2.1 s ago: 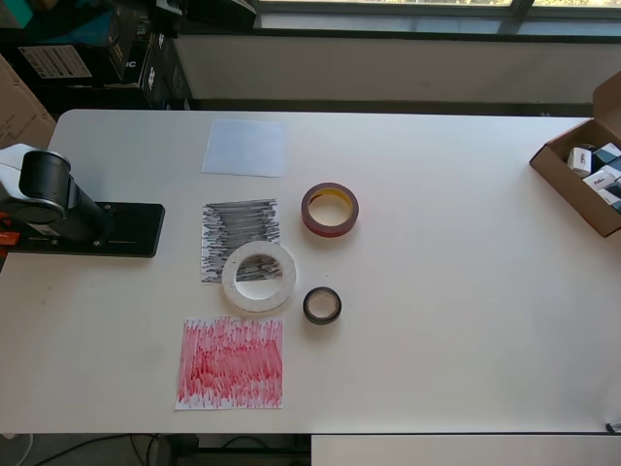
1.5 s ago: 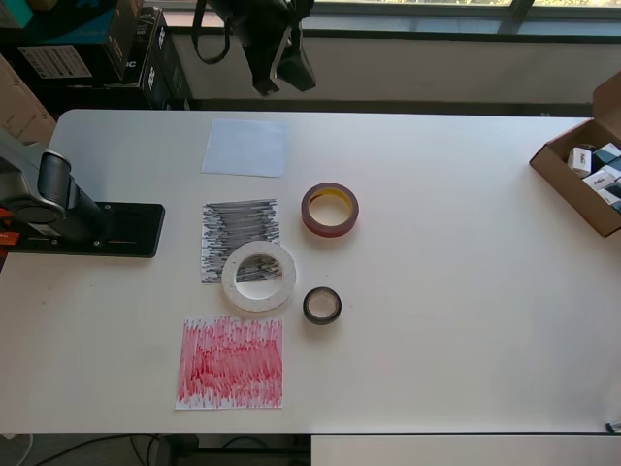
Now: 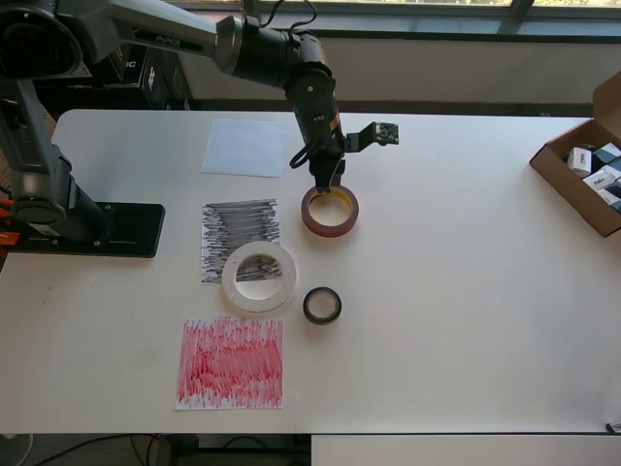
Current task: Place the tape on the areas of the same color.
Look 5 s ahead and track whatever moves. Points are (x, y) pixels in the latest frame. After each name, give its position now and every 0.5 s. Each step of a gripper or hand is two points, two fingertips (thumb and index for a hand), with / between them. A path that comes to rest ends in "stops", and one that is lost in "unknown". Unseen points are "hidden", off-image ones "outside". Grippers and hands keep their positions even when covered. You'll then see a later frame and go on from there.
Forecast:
red tape roll: (330, 210) (330, 210) (330, 210) (329, 208) (328, 205) (307, 217) (258, 251) (217, 293) (208, 371) (224, 364) (229, 357)
robot's right gripper: (334, 171)/(335, 178) (332, 171)/(333, 180) (334, 173)/(335, 183) (333, 182)/(333, 192) (332, 185)/(332, 189) (328, 175)/(328, 179) (271, 191)/(271, 196) (226, 250)/(225, 256) (221, 327)/(220, 333) (231, 328)/(230, 334) (236, 320)/(236, 326)

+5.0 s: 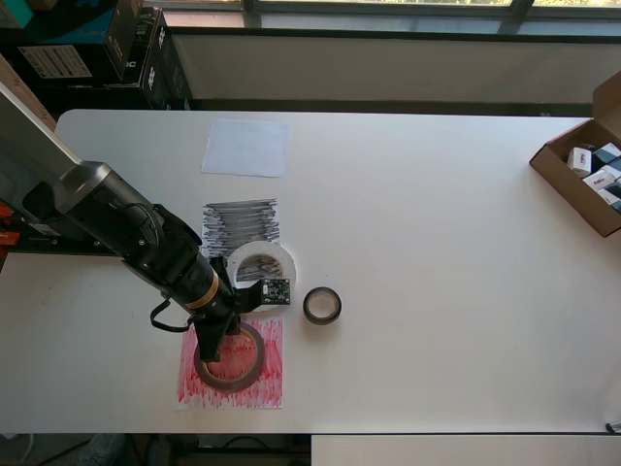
red tape roll: (229, 357) (229, 357) (230, 359) (229, 348) (235, 308) (249, 263) stops
human hand on the right: outside outside outside (199, 383)/(210, 367) (164, 364)/(174, 350) (93, 385)/(100, 371) outside outside outside outside outside
robot's right gripper: (236, 320)/(236, 326) (236, 318)/(236, 329) (242, 322)/(242, 336) (250, 273)/(250, 286) (266, 218)/(265, 230) (270, 194)/(270, 205) (266, 216)/(265, 228) (247, 253)/(245, 266) (240, 259)/(239, 271) (244, 270)/(243, 283) (241, 278)/(241, 291)

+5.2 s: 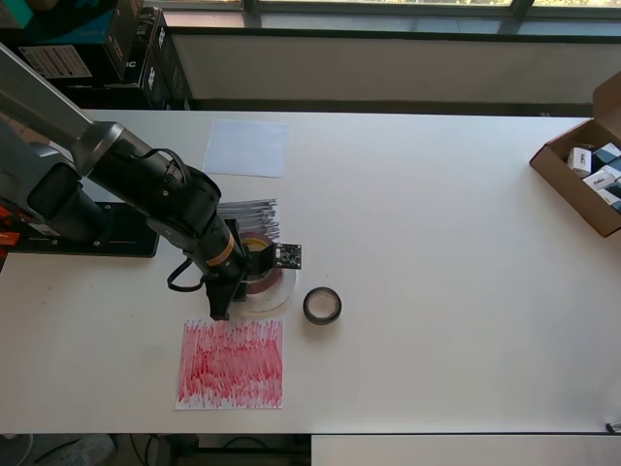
red tape roll: (249, 263) (247, 263) (244, 263) (244, 269) (213, 307) (220, 346) (231, 360) stops
robot's right gripper: (242, 279)/(242, 292) (245, 277)/(245, 290) (245, 281)/(245, 286) (244, 287)/(243, 292) (208, 325)/(206, 331) (212, 370)/(210, 377) (227, 392)/(226, 399) (229, 385)/(228, 392) (229, 385)/(228, 392) (229, 380)/(227, 396) (226, 364)/(224, 382)

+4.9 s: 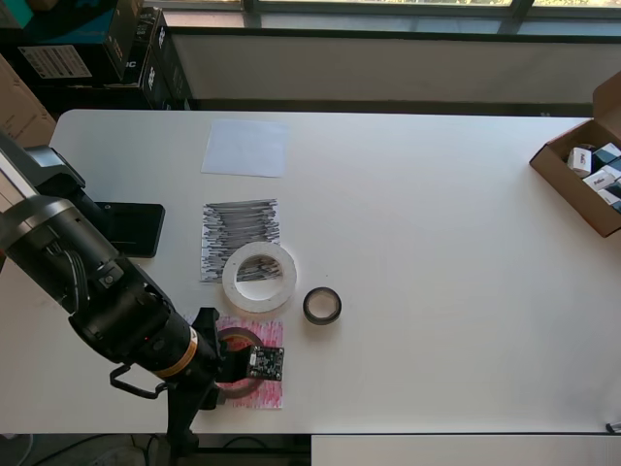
robot's right gripper: (226, 376)/(224, 393) (255, 295)/(253, 310) (271, 233)/(270, 246) (285, 204)/(283, 217) (288, 220)/(285, 232) (283, 230)/(279, 242) (281, 234)/(278, 246) (280, 237)/(277, 249) (281, 244)/(279, 256) (276, 245)/(274, 257) (267, 239)/(266, 253)

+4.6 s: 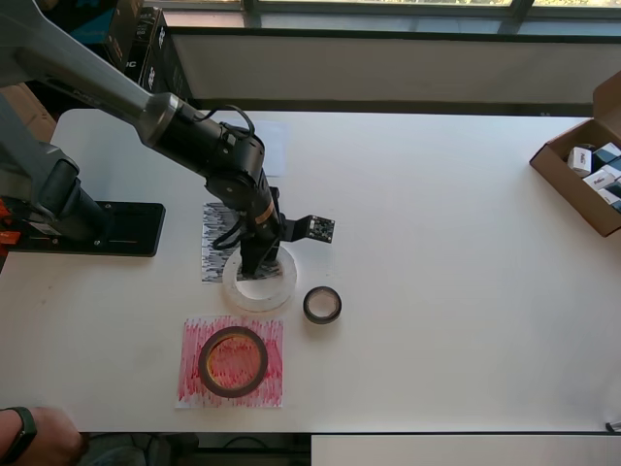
white tape roll: (259, 277) (259, 277) (259, 277) (259, 277) (259, 280) (263, 285) (267, 246) (275, 149) (264, 136) (254, 127) (249, 136)
robot's right gripper: (273, 245)/(271, 256) (267, 241)/(266, 256) (268, 242)/(267, 257) (270, 240)/(269, 254) (267, 245)/(266, 259) (271, 251)/(270, 260) (272, 212)/(272, 221) (269, 122)/(271, 129) (250, 95)/(253, 101) (242, 109)/(245, 114) (240, 115)/(244, 120)

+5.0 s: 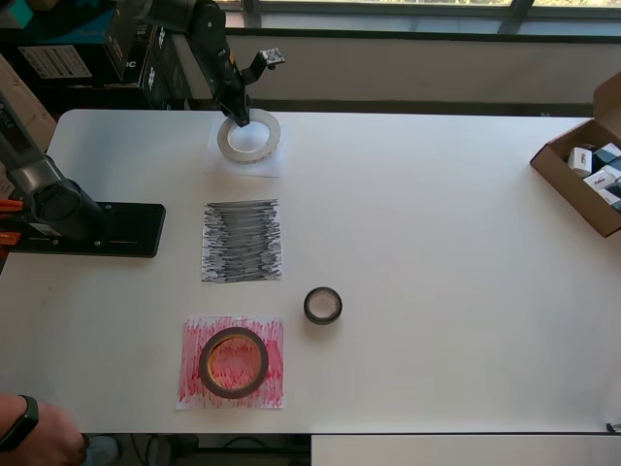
robot's right gripper: (240, 115)/(244, 120) (239, 123)/(242, 128) (237, 118)/(240, 123) (237, 118)/(240, 123) (235, 119)/(240, 125) (246, 100)/(251, 106) (275, 109)/(278, 118) (288, 203)/(288, 214) (300, 253)/(298, 266) (320, 283)/(318, 295) (332, 284)/(329, 296)

